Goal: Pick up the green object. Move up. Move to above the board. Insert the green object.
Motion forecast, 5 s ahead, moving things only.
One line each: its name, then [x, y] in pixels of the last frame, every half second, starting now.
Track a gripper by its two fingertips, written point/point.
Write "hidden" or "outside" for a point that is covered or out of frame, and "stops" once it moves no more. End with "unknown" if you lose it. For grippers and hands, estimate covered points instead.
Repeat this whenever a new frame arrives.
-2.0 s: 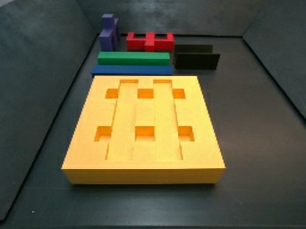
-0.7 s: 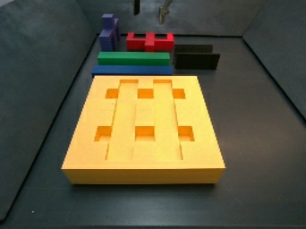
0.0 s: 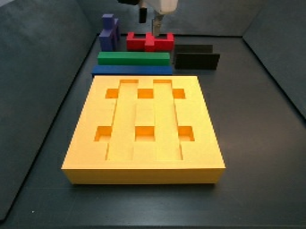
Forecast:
white two-finger robot gripper: [156, 36]/[142, 23] [149, 41]/[145, 27] [143, 50]/[144, 35] [136, 61]/[138, 45] [131, 64]/[133, 51] [132, 63]/[133, 53] [133, 63]/[134, 55] [134, 61]/[135, 55] [136, 61]/[137, 54] outside outside

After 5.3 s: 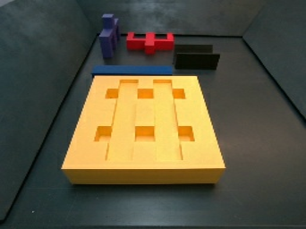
green rectangular bar: hidden hidden hidden hidden hidden hidden [116, 0] [97, 28] [99, 65] [118, 89] [120, 98]
white two-finger robot gripper: outside outside outside outside outside outside outside [117, 22]/[83, 22] [115, 63]/[87, 62] [132, 87]/[105, 87] [135, 94]/[108, 94]

